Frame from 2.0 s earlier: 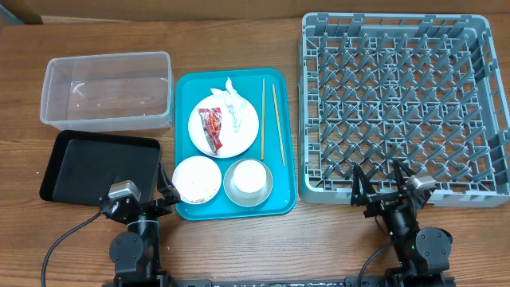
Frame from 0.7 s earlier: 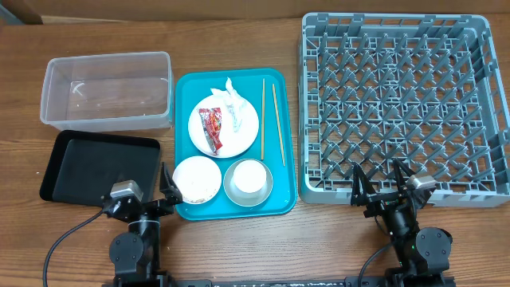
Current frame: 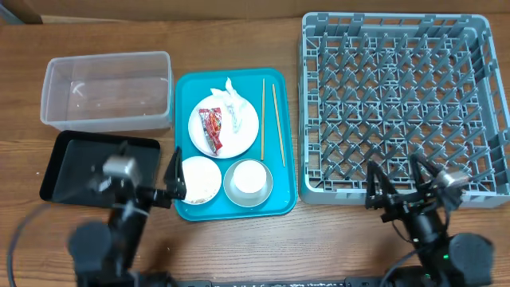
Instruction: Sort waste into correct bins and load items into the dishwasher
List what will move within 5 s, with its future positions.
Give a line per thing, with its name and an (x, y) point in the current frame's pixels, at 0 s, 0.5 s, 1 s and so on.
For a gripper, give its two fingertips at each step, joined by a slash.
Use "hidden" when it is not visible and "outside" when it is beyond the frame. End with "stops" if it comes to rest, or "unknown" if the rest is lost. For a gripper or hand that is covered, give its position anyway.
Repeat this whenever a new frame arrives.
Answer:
white cup: (249, 176) (249, 176) (250, 175) (252, 173) (254, 153) (255, 132) (255, 128) (303, 121) (330, 143) (326, 170) (326, 169)
robot's left gripper: (130, 140)/(178, 147) (158, 103)/(198, 107) (216, 146)/(245, 152) (238, 170)/(238, 170) (240, 136)/(241, 136) (243, 130)/(243, 130) (244, 125)/(244, 125) (238, 135)/(246, 132) (233, 132)/(246, 132) (228, 134)/(246, 132) (199, 97)/(233, 97)
robot's right gripper: (372, 160)/(412, 154) (355, 131)/(394, 130) (342, 130)/(374, 134) (341, 135)/(373, 141) (335, 129)/(365, 135) (262, 147)/(274, 124) (259, 144)/(263, 126) (307, 119)/(319, 114) (332, 158)/(356, 166) (311, 156)/(350, 168) (333, 106)/(372, 118)

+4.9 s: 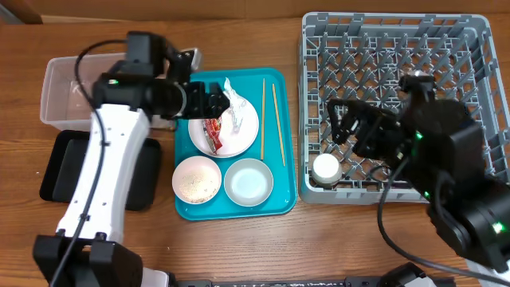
crumpled white napkin: (230, 103) (230, 103) hidden (144, 85) (136, 95) (133, 98) (133, 98) (133, 98) hidden (131, 96) (131, 96)
red wrapper: (211, 128) (211, 128) (211, 128) (211, 128) (211, 128) (194, 118) (169, 102) (146, 105) hidden (141, 109) (141, 109)
robot's left gripper: (197, 104)/(229, 102) (226, 107)/(246, 109) (225, 97)/(225, 97) (136, 85)/(154, 78) (206, 103)/(236, 102) (199, 129)/(219, 126) (198, 97)/(198, 97) (119, 109)/(153, 96) (169, 124)/(207, 121) (200, 170)/(223, 165) (213, 173)/(217, 171)
robot's right gripper: (332, 104)/(371, 116) (317, 114)/(356, 125) (311, 117)/(349, 128) (311, 118)/(349, 127) (311, 120)/(350, 129) (312, 120)/(350, 130) (312, 122)/(351, 130) (312, 122)/(352, 130) (314, 129)/(354, 137) stops

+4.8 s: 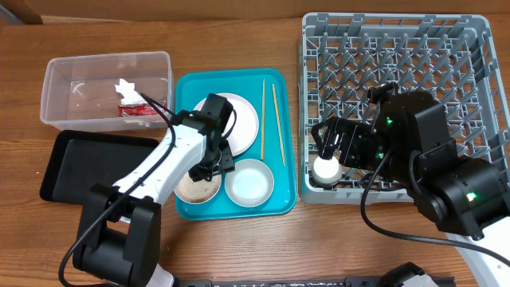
pink bowl: (197, 179) (190, 180) (164, 140) (136, 145) (117, 146) (118, 145) (171, 155) (194, 182) stops
white rice: (198, 185) (191, 186) (160, 149) (132, 169) (116, 181) stops
robot's left gripper: (205, 174)/(225, 168) (213, 173)/(213, 173) (178, 131)/(178, 130) (126, 144)/(126, 144) (112, 141)/(112, 141) (108, 139)/(108, 139) (168, 144)/(168, 144) (213, 179)/(216, 178) (190, 167)/(232, 165) (174, 123)/(227, 128) (174, 79)/(230, 89)

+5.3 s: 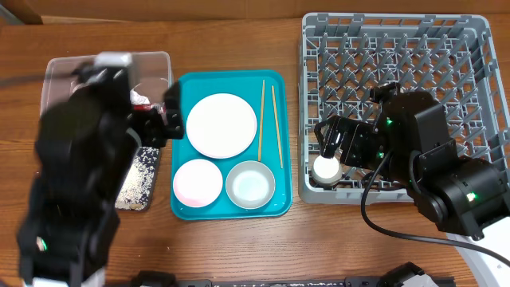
wooden chopstick: (261, 120) (261, 120) (261, 120) (261, 120) (261, 120) (261, 120) (261, 120) (261, 120) (283, 100) (307, 79) (319, 82)
robot's left gripper: (119, 84)/(177, 87) (119, 155)/(169, 156) (135, 169)/(178, 168) stops
robot's right gripper: (317, 129)/(358, 138) (318, 129)/(358, 138) (318, 129)/(358, 138) (318, 129)/(358, 138) (273, 136)/(306, 139) (254, 130)/(265, 131) (261, 125)/(271, 126) (259, 134)/(267, 135) (269, 128)/(269, 128) (303, 86)/(303, 86) (302, 99)/(322, 97)

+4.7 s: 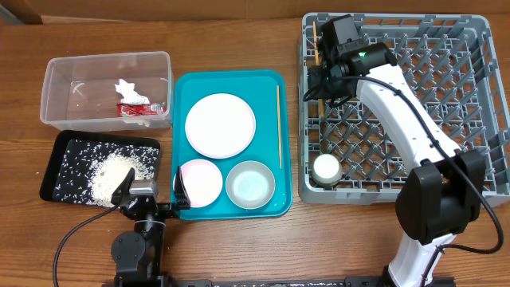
white cup: (326, 169) (326, 169) (326, 169) (326, 169) (326, 169) (326, 169) hidden hidden hidden (337, 181) (338, 179)
grey bowl: (250, 185) (250, 185) (250, 185) (250, 185) (250, 185) (250, 185) (250, 185) (250, 185) (258, 186) (257, 176) (348, 111)
wooden chopstick: (318, 69) (319, 94) (320, 99) (320, 99) (320, 99) (320, 99) (320, 99) (320, 99) (318, 102) stops
wooden chopstick: (279, 127) (279, 127) (277, 128) (277, 129) (297, 115) (313, 104) (309, 110) (309, 110) hidden hidden hidden
robot's right gripper: (319, 89)/(321, 89) (282, 106)/(298, 104) (272, 135)/(283, 131) (280, 134)/(280, 134) (306, 77)/(306, 77) (305, 101)/(323, 98) (271, 140)/(297, 129) (268, 185)/(294, 177) (278, 184)/(288, 180) (282, 175)/(282, 175) (376, 112)/(376, 112)

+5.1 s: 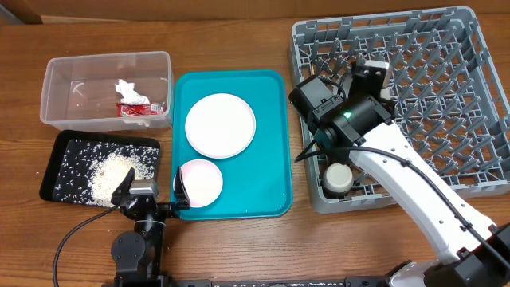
pink bowl: (198, 183) (198, 183) (198, 183) (198, 183) (198, 183) (241, 156) (294, 122) (348, 88) (372, 93) (390, 107) (374, 124)
grey bowl: (371, 96) (367, 105) (353, 116) (337, 133) (331, 139) hidden hidden hidden hidden (333, 142) hidden
robot's right gripper: (388, 106)/(388, 106) (378, 115)/(378, 115) (361, 126)/(362, 126) (327, 143)/(347, 143) (227, 154)/(255, 151) (219, 184)/(234, 183) (248, 176)/(248, 176) (377, 97)/(377, 97) (410, 115)/(410, 115) (400, 119)/(400, 119) (384, 136)/(392, 137)

